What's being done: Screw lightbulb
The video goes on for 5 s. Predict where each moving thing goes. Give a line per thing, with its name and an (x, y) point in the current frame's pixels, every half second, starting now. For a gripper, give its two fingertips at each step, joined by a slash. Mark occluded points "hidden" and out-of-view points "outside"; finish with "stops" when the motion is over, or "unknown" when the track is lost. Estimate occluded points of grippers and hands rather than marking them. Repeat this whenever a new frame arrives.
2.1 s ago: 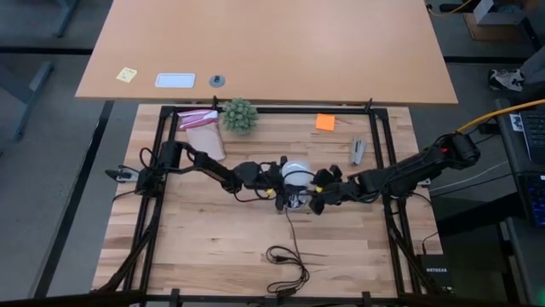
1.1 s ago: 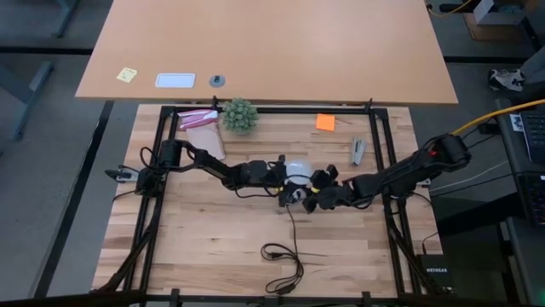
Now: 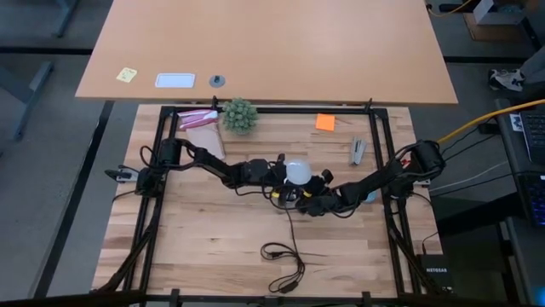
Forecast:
white light bulb: (297, 174) (295, 162) (300, 156) (304, 155) (305, 155) (305, 155) (306, 155) (303, 156) (301, 157) stops
chrome lamp base with black cord: (290, 196) (288, 183) (292, 174) stops
robot's left gripper: (304, 176)/(305, 183) (303, 166)/(304, 173) (307, 156)/(308, 163) (309, 157)/(310, 164) (307, 153)/(310, 162) (302, 155)/(306, 167) (303, 157)/(307, 169) (303, 156)/(308, 169) (294, 154)/(297, 167) (284, 156)/(288, 169) (274, 155)/(278, 167)
robot's right gripper: (298, 186)/(304, 179) (304, 177)/(311, 171) (319, 165)/(327, 158) (322, 163)/(329, 156) (321, 164)/(329, 157) (319, 165)/(326, 158) (319, 165)/(326, 158) stops

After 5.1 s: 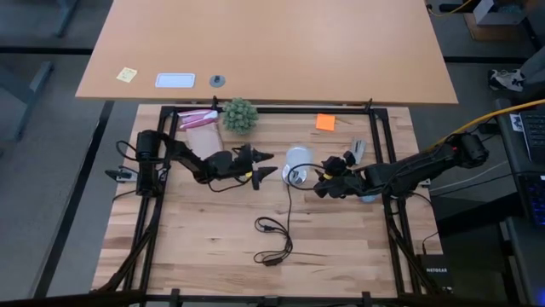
robot's left gripper: (274, 156)/(278, 167) (282, 156)/(287, 164) (291, 164)/(294, 177) (298, 160)/(302, 172) (302, 159)/(305, 172) (302, 163)/(304, 169) stops
robot's right gripper: (315, 169)/(322, 162) (315, 165)/(322, 159) (315, 166)/(322, 159) (315, 166)/(322, 159) (311, 177)/(317, 170) (293, 192)/(298, 185) (285, 205)/(290, 199) (290, 203)/(296, 198) (305, 193)/(312, 188) (310, 179)/(317, 174) (307, 169)/(315, 165)

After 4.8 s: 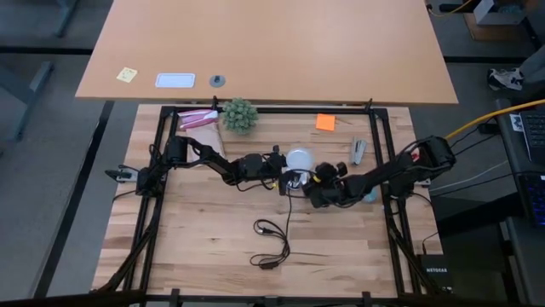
white light bulb: (299, 160) (299, 161) (300, 161) (294, 148) (288, 136) (284, 130) stops
chrome lamp base with black cord: (295, 179) (295, 181) (295, 182) (298, 171) (301, 160) (303, 157) (303, 155) (303, 156) (304, 158) (304, 161) (305, 163)
robot's left gripper: (302, 165)/(303, 172) (302, 165)/(303, 172) (301, 164)/(303, 171) (302, 162)/(304, 169) (300, 144)/(302, 150) (296, 133)/(297, 139) stops
robot's right gripper: (310, 171)/(318, 167) (308, 174)/(315, 170) (300, 188)/(306, 183) (295, 189)/(301, 183) (303, 191)/(307, 184) (303, 191)/(308, 184) (290, 185)/(296, 180) (284, 181)/(289, 175) (285, 172)/(290, 167) (290, 167)/(291, 166) (299, 164)/(299, 164)

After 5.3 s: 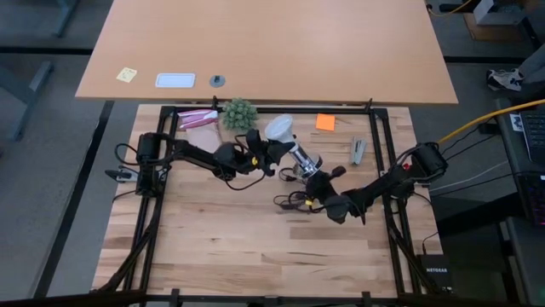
white light bulb: (282, 130) (286, 142) (280, 144) (283, 139) (286, 137) (289, 137) (292, 137) (292, 137) (290, 136) (292, 138) (283, 142)
chrome lamp base with black cord: (307, 165) (303, 177) (301, 177) (295, 169) (290, 166) (286, 168) (282, 169) (277, 175) (271, 183) (270, 187) (269, 191)
robot's left gripper: (296, 136)/(295, 142) (298, 147)/(298, 153) (293, 149)/(293, 155) (293, 144)/(295, 149) (294, 138)/(295, 144) (295, 142)/(297, 149) (295, 142)/(297, 149) (295, 143)/(297, 149) (295, 140)/(296, 146) (292, 142)/(295, 147) (280, 148)/(285, 152)
robot's right gripper: (308, 163)/(308, 163) (315, 158)/(315, 158) (319, 158)/(319, 158) (318, 162)/(318, 162) (291, 181)/(292, 181) (286, 177)/(287, 177) (279, 182)/(279, 182) (276, 172)/(276, 172) (286, 168)/(286, 168) (289, 171)/(289, 171) (287, 176)/(287, 176)

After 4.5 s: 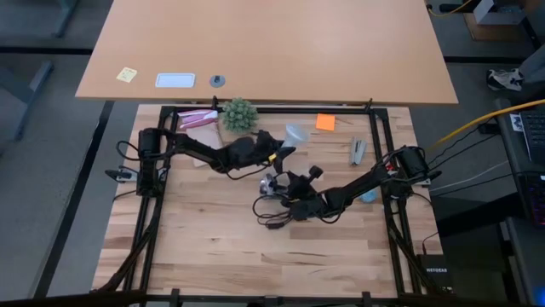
white light bulb: (292, 138) (283, 142) (275, 150) (272, 151) (271, 150) (270, 148) stops
chrome lamp base with black cord: (270, 187) (269, 191) (269, 193) (269, 195) (269, 195) (269, 195) (269, 195) (269, 195) (269, 195) (272, 201) (272, 202)
robot's left gripper: (292, 142)/(295, 147) (280, 148)/(285, 152) (271, 155)/(276, 159) (267, 154)/(271, 159) (265, 152)/(269, 159) (265, 146)/(272, 153) (261, 147)/(267, 156) (264, 139)/(269, 148) (259, 167)/(264, 175) (259, 184)/(264, 192) (270, 186)/(275, 194)
robot's right gripper: (289, 171)/(289, 171) (287, 176)/(287, 176) (287, 177)/(287, 176) (286, 178)/(286, 177) (286, 178)/(286, 177) (286, 178)/(286, 177) (286, 178)/(286, 178) (286, 179)/(286, 179) (286, 179)/(286, 179) (281, 181)/(282, 181) (270, 186)/(270, 186)

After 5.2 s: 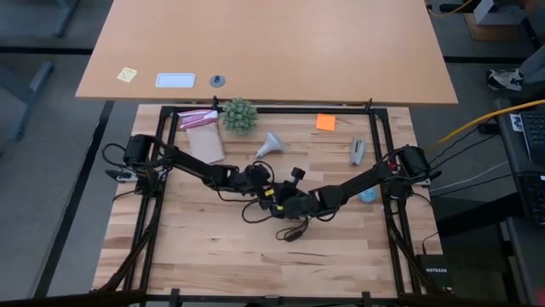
chrome lamp base with black cord: (273, 201) (282, 199) (284, 195) (286, 198) (287, 195) (286, 190) (285, 192) (290, 184) stops
robot's left gripper: (270, 181)/(275, 188) (271, 181)/(276, 189) (274, 175)/(278, 183) (274, 184)/(278, 193) (274, 182)/(277, 191) (273, 193)/(275, 204) (281, 194)/(283, 204) (289, 178)/(292, 187) (281, 184)/(284, 193) (274, 185)/(277, 194) (260, 184)/(263, 193)
robot's right gripper: (272, 186)/(272, 185) (288, 176)/(288, 176) (297, 171)/(297, 170) (299, 170)/(299, 170) (299, 170)/(299, 170) (298, 169)/(298, 169) (293, 175)/(293, 175) (280, 190)/(280, 189) stops

